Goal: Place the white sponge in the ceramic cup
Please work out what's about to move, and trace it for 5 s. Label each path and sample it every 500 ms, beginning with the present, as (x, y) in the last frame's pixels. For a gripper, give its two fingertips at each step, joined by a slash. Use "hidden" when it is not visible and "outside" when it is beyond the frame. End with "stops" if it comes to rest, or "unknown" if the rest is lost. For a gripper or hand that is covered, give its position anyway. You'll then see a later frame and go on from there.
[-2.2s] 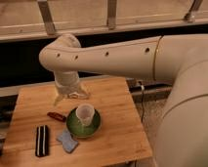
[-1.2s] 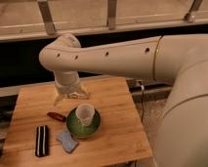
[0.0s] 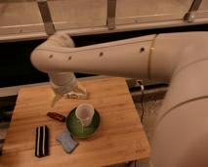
robot's right gripper: (56, 106)/(82, 94) (37, 122)/(63, 102) (38, 121)/(64, 102) (24, 144)/(55, 124) (19, 157)/(50, 136) (27, 162)/(56, 141) outside/(67, 150) (42, 165)/(68, 150) (51, 165)/(74, 148) (53, 162)/(75, 145) (54, 158)/(74, 140)

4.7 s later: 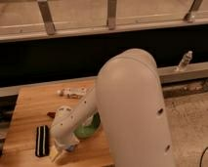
pale blue-white sponge: (68, 141) (66, 138) (63, 142) (63, 143) (63, 143) (65, 139) (65, 139) (65, 135) (67, 127) (69, 116) (73, 104)
green bowl: (84, 123) (86, 121) (87, 119) stops
white ceramic cup: (86, 114) (88, 112) (89, 111) stops
robot's right gripper: (53, 161)/(74, 144) (54, 157)/(73, 138) (52, 152)/(70, 134) (51, 151)/(68, 133) (52, 149)/(64, 137) (58, 142)/(60, 140) (58, 142)/(59, 141) (62, 129)/(64, 128) (63, 129)/(64, 128) (64, 118)/(66, 117) (68, 98)/(69, 97)

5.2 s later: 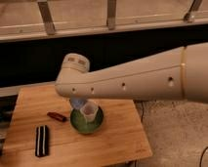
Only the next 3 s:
pale blue-white sponge: (77, 98) (84, 101) (85, 102) stops
robot's right gripper: (72, 93)/(74, 92) (82, 95)/(83, 94) (84, 96)/(85, 95) (81, 98)/(83, 97) (79, 100)/(85, 95) (74, 104)/(90, 91) (74, 105)/(91, 91)

